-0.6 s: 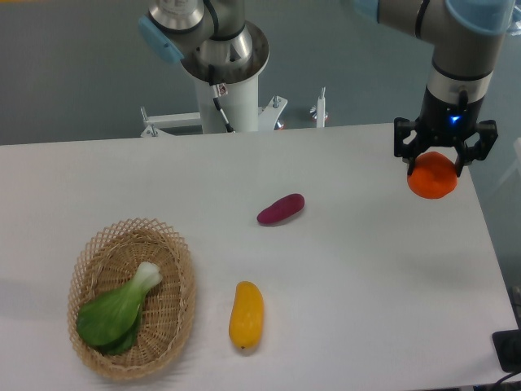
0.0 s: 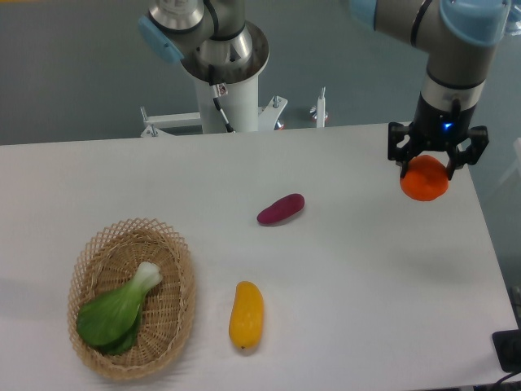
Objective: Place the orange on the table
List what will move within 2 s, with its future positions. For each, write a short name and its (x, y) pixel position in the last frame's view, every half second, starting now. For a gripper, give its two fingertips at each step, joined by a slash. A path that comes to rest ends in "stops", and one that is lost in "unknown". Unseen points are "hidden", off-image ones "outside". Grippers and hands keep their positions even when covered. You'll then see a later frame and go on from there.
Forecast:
orange: (424, 178) (410, 213) (389, 244) (373, 253) (366, 251)
gripper: (443, 176)/(405, 174) (430, 208)/(396, 206) (405, 243)/(374, 241) (389, 250)/(358, 247) (412, 249)/(367, 245)

